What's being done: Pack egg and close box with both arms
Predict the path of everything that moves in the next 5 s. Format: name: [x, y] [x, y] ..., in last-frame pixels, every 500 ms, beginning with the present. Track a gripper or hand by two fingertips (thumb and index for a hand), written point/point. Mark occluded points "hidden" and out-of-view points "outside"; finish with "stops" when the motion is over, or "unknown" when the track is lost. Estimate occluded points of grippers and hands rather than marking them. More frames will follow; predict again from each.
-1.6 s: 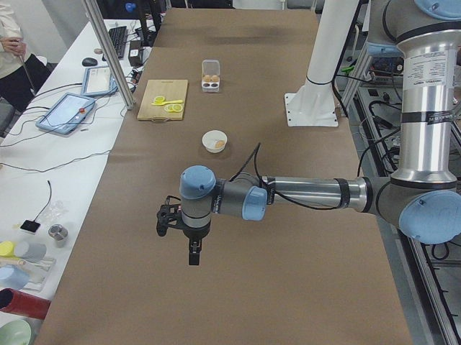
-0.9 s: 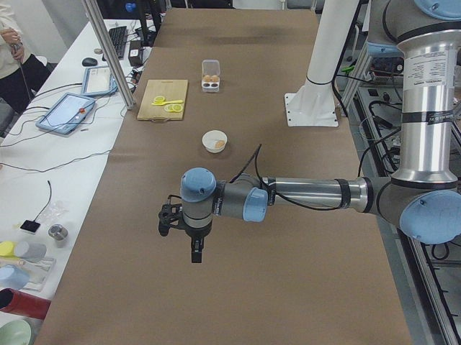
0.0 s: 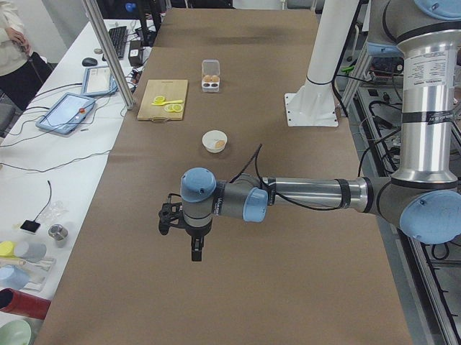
hand on the left: [22, 34]/[25, 42] [24, 30]/[28, 38] [26, 26]/[30, 34] [28, 24]/[33, 32] [28, 21]/[33, 29] [23, 11]/[27, 17] [17, 1]/[22, 5] [18, 0]/[21, 4] [19, 0]/[22, 3] stops
hand on the right: [28, 44]/[26, 52] [31, 40]/[30, 48] [34, 37]/[34, 45] [36, 35]/[37, 44] [37, 32]/[36, 41] [33, 17]/[33, 25] [30, 2]/[29, 9] outside outside outside outside
robot's left gripper: [197, 256]/[200, 231] [197, 256]/[199, 230] [194, 253]/[197, 228] [186, 235]/[191, 211] [181, 204]/[188, 182] [178, 154]/[182, 134] [190, 142]/[193, 125] [205, 138]/[205, 123] [213, 138]/[213, 125] [216, 140]/[216, 130] [217, 143]/[217, 133]

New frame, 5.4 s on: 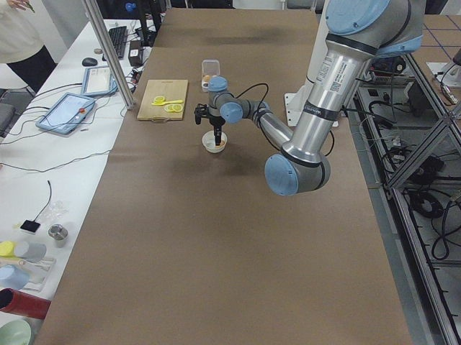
brown egg: [220, 144] [220, 143] [221, 143] [221, 143] [222, 143] [222, 143] [222, 143] [220, 142] [217, 136] [212, 118] [205, 101]
robot's left gripper: [218, 145]/[217, 135] [219, 146]/[218, 136] [220, 147]/[220, 137] [221, 147]/[221, 138] [222, 147]/[221, 138] [222, 148]/[221, 139] [222, 148]/[222, 140] [221, 148]/[221, 139] [218, 142]/[218, 134] [213, 123]/[213, 115] [207, 107]/[205, 97]

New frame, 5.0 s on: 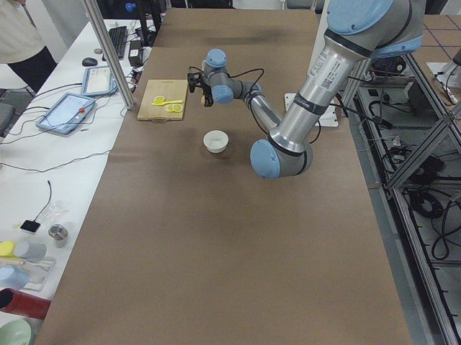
brown egg: [205, 101] [207, 92] [209, 82] [211, 74] [211, 75] [211, 76] [210, 77] [211, 80] [214, 85] stops
hand on the left: [21, 0]/[24, 3] [21, 0]/[24, 4] [21, 1]/[24, 5] [22, 1]/[25, 6] [23, 2]/[27, 8] [24, 4]/[28, 10] [25, 6]/[29, 15] stops
hand on the right: outside outside outside [26, 4]/[25, 12] [29, 7]/[27, 15] [31, 11]/[29, 19] [33, 17]/[31, 25] stops
robot's left gripper: [207, 107]/[205, 97] [209, 93]/[207, 82] [211, 81]/[209, 71] [212, 78]/[210, 69] [213, 80]/[211, 70] [212, 81]/[210, 71] [211, 81]/[209, 72] [211, 82]/[209, 74] [211, 82]/[209, 75] [210, 83]/[208, 73] [204, 86]/[201, 72]

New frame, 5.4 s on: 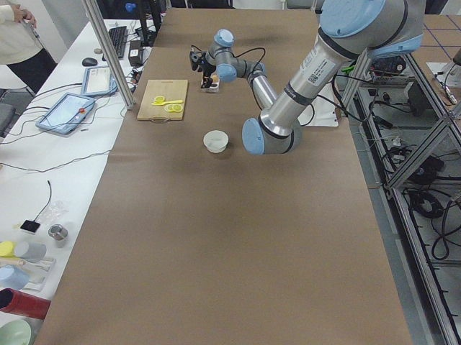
hand on the left: [24, 10]/[29, 18] [23, 9]/[29, 17] [22, 8]/[29, 16] [22, 7]/[29, 15] [22, 5]/[30, 13] [22, 4]/[30, 10] [25, 23]/[33, 32] [27, 37]/[35, 47] outside outside outside
robot's left gripper: [202, 87]/[199, 72] [194, 87]/[191, 71] [189, 95]/[186, 77] [186, 97]/[184, 80] [185, 100]/[183, 82] [183, 103]/[181, 86] [185, 126]/[186, 108] [177, 163]/[182, 144] [175, 189]/[179, 165] [180, 202]/[183, 175] [178, 224]/[184, 197]
robot's right gripper: [223, 6]/[224, 5] [217, 25]/[217, 23] [212, 51]/[213, 50] [213, 62]/[213, 62] [209, 68]/[209, 68] [207, 75]/[207, 75] [201, 58]/[203, 57] [201, 26]/[202, 19] [208, 3]/outside outside outside

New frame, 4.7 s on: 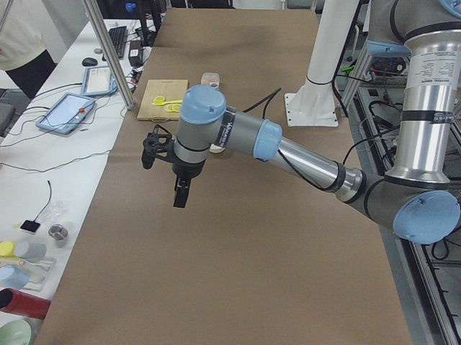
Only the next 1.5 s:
robot's left gripper: [177, 209]/[181, 182] [181, 234]/[188, 207] [186, 251]/[192, 223] [193, 263]/[197, 234]
robot's right gripper: outside outside [230, 1]/outside [233, 2]/outside

